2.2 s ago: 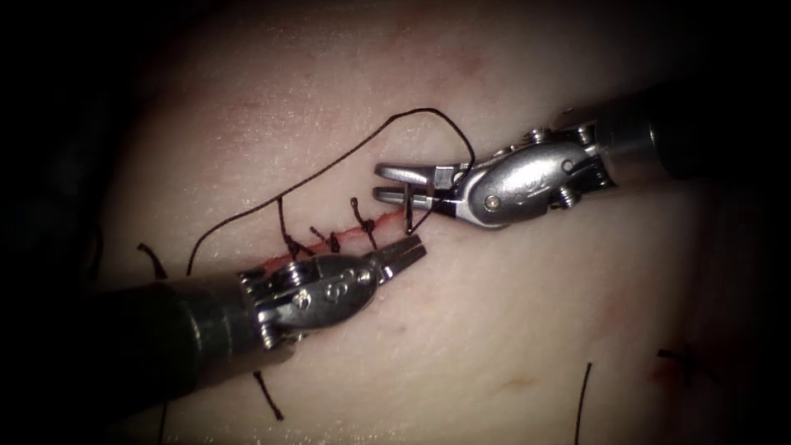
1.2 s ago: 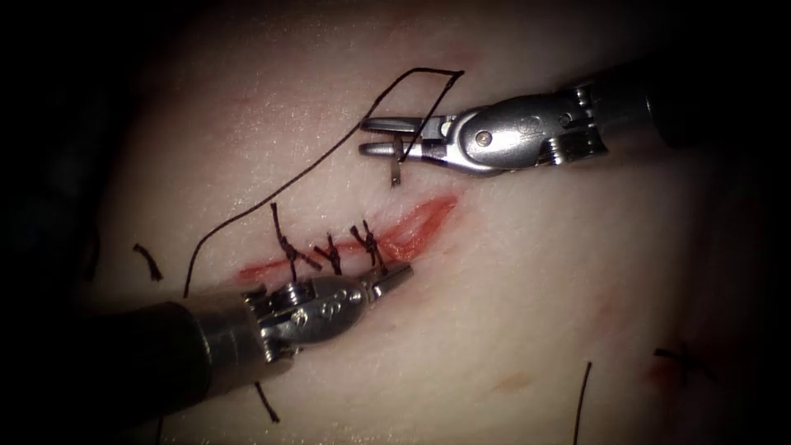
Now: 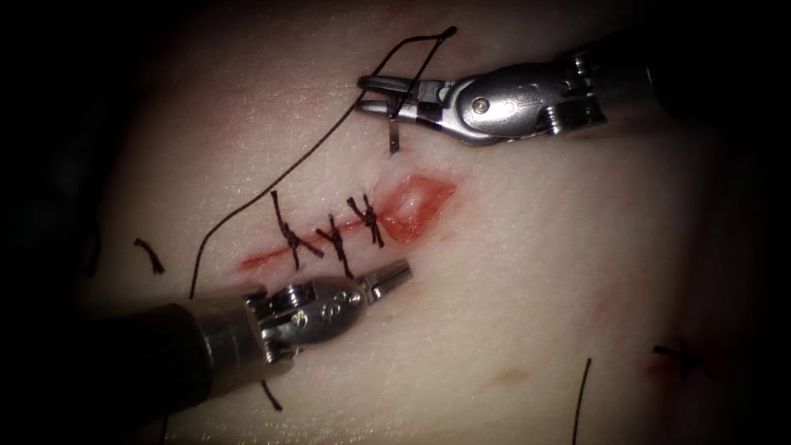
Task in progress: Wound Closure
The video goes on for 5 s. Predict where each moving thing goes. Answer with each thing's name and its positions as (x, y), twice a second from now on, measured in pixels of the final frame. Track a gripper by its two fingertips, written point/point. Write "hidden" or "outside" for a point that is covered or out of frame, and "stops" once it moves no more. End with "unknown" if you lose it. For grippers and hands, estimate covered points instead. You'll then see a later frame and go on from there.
curved suture needle: (394, 136) (393, 129) (388, 122) (381, 126) (380, 141) (383, 162) (392, 187) (406, 215) (397, 202) (407, 212) (416, 231)
black suture thread: (329, 137) (330, 133) (319, 135) (315, 139) (325, 149) (329, 162) (331, 184) (335, 213) (314, 219) (305, 212) (299, 212)
left gripper: (405, 262)/(410, 274) (402, 261)/(407, 273) (401, 263)/(406, 275) (400, 266)/(405, 278) (402, 271)/(406, 283) (402, 278)/(406, 289) (399, 278)/(403, 289) (395, 274)/(400, 287) stops
right gripper: (360, 83)/(357, 106) (356, 73)/(353, 96) (350, 62)/(346, 83) (340, 77)/(338, 93) (338, 107)/(337, 119) (340, 133)/(339, 145) (342, 150)/(341, 175) (347, 163)/(345, 209) (351, 117)/(347, 171) (352, 133)/(348, 166) (365, 160)/(360, 181)

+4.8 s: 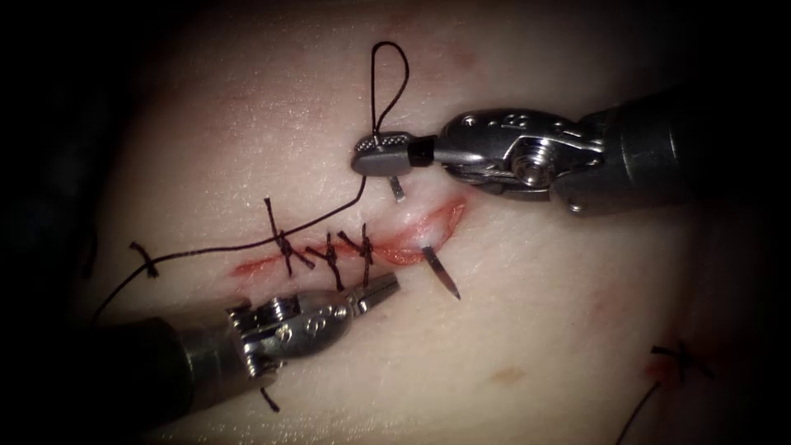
curved suture needle: (414, 220) (420, 247) (409, 208) (410, 208) (417, 233) (438, 309) (449, 343) (441, 297) (450, 290) stops
black suture thread: (299, 206) (299, 220) (292, 169) (292, 169) (294, 179) (297, 209) (293, 202) (277, 136) (282, 126) (299, 131) (297, 130)
left gripper: (393, 274)/(398, 288) (392, 278)/(397, 292) (410, 250)/(434, 302) (427, 219)/(453, 274) (444, 256)/(456, 285) (465, 334)/(472, 358) (478, 378)/(483, 405) (477, 362)/(483, 394) (487, 362)/(492, 394) (480, 350)/(482, 373) (476, 340)/(478, 364)
right gripper: (355, 148)/(351, 164) (379, 177)/(373, 206) (451, 117)/(447, 159) (451, 132)/(449, 177) (494, 146)/(492, 163) (488, 189)/(487, 199) (477, 220)/(477, 231) (478, 224)/(478, 235) (480, 224)/(483, 279) (468, 213)/(471, 250) (456, 229)/(461, 265)

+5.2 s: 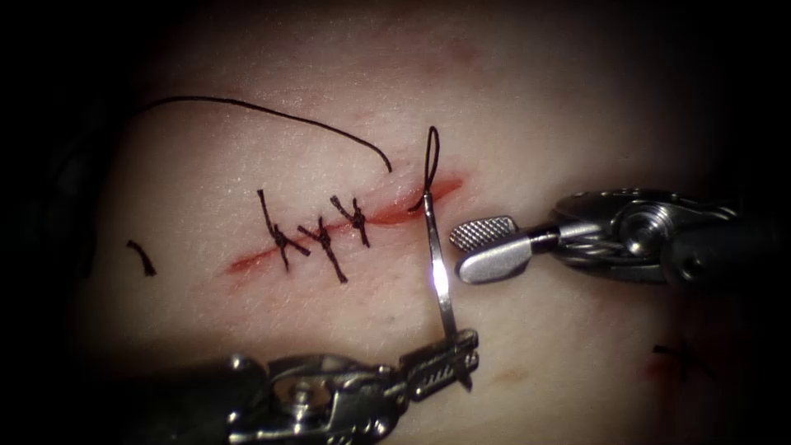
curved suture needle: (445, 290) (450, 294) (451, 294) (454, 287) (467, 240) (470, 221) (460, 216) (450, 212) (447, 203) (435, 190) (417, 180)
black suture thread: (297, 130) (299, 131) (300, 131) (303, 131) (308, 130) (309, 130) (306, 133) (301, 142) (298, 148) (295, 150) (291, 154)
left gripper: (475, 336)/(477, 360) (480, 339)/(481, 362) (472, 331)/(479, 372) (444, 305)/(468, 407) (418, 268)/(433, 321) (412, 224)/(416, 240) (404, 206)/(407, 221) (405, 198)/(406, 212) (396, 191)/(396, 204) (387, 188)/(388, 202) (386, 187)/(387, 204)
right gripper: (451, 236)/(457, 271) (419, 231)/(423, 263) (406, 242)/(411, 271) (407, 229)/(409, 245) (433, 166)/(431, 188) (443, 137)/(440, 162) (434, 131)/(431, 156) (424, 126)/(422, 153) (425, 116)/(422, 143) (414, 105)/(410, 133) (393, 99)/(388, 127)

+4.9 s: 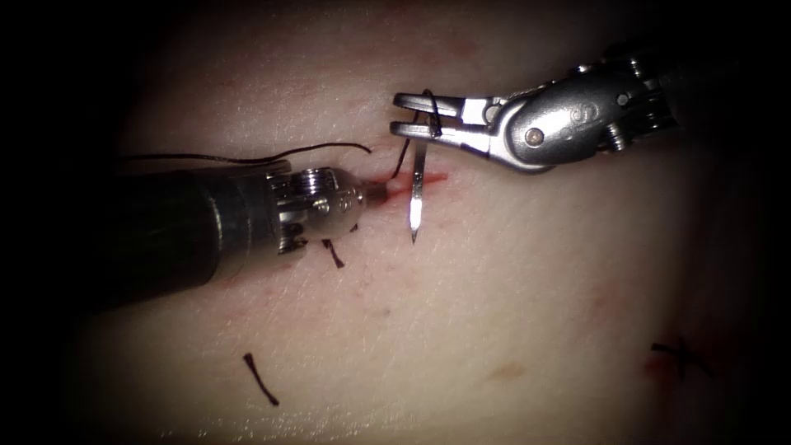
curved suture needle: (419, 180) (409, 177) (397, 176) (395, 184) (396, 186) (397, 181) (398, 178) (399, 178) (397, 181) (395, 185) (395, 190)
black suture thread: (292, 152) (288, 164) (294, 186) (306, 210) (307, 211) (302, 203) (300, 199) (297, 196) (295, 193) stops
left gripper: (386, 187)/(387, 200) (387, 190)/(386, 220) (386, 193)/(384, 232) (382, 192)/(378, 234) (378, 201)/(376, 251) (382, 228)/(384, 272) (394, 263)/(397, 288) (400, 282)/(404, 297) (400, 280)/(404, 294) stops
right gripper: (395, 99)/(391, 127) (381, 98)/(377, 126) (368, 104)/(364, 129) (365, 127)/(361, 150) (369, 130)/(365, 155) (370, 125)/(367, 150) (371, 125)/(369, 150) (370, 124)/(368, 149) (366, 120)/(364, 146) (362, 117)/(361, 143) (358, 117)/(357, 143)

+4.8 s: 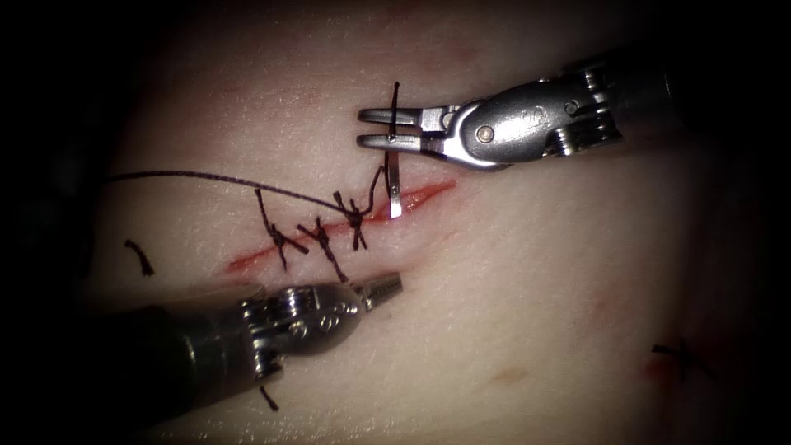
curved suture needle: (394, 187) (395, 195) (395, 201) (399, 216) (408, 237) (415, 311) (420, 283) (398, 230) (398, 230) (399, 240) (410, 298)
black suture thread: (292, 189) (288, 202) (283, 215) (285, 251) (290, 265) (310, 314) (309, 274) (297, 231) (296, 224) (305, 214) (308, 217)
left gripper: (399, 276)/(403, 289) (400, 278)/(403, 291) (401, 282)/(403, 294) (396, 294)/(398, 303) (387, 306)/(390, 314) (382, 295)/(384, 305) (381, 325)/(384, 340) (403, 277)/(410, 308) (430, 255)/(438, 292) (441, 263)/(446, 284) (444, 305)/(452, 328)
right gripper: (360, 115)/(358, 141) (356, 120)/(356, 145) (352, 124)/(353, 149) (356, 143)/(356, 167) (369, 166)/(368, 188) (370, 246)/(370, 265) (366, 210)/(376, 271) (441, 161)/(455, 219) (452, 167)/(467, 224) (457, 181)/(473, 239) (453, 191)/(467, 251)

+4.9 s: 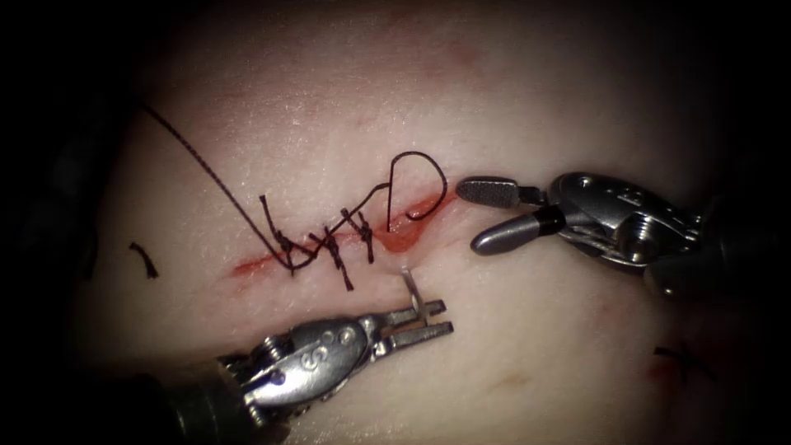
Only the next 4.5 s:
curved suture needle: (410, 284) (408, 352) (404, 409) (389, 422) (324, 410) (263, 409) hidden hidden hidden (126, 362)
black suture thread: (309, 219) (303, 211) (301, 190) (309, 130) (302, 140) (299, 201) (252, 200) (240, 190) (262, 210) (243, 258)
right gripper: (457, 188)/(472, 246) (438, 204)/(447, 273) (413, 218)/(418, 297) (374, 240)/(377, 284) (407, 268)/(407, 281) (397, 395)/(397, 407) (405, 301)/(400, 371) (383, 216)/(376, 290) (413, 278)/(412, 289) outside

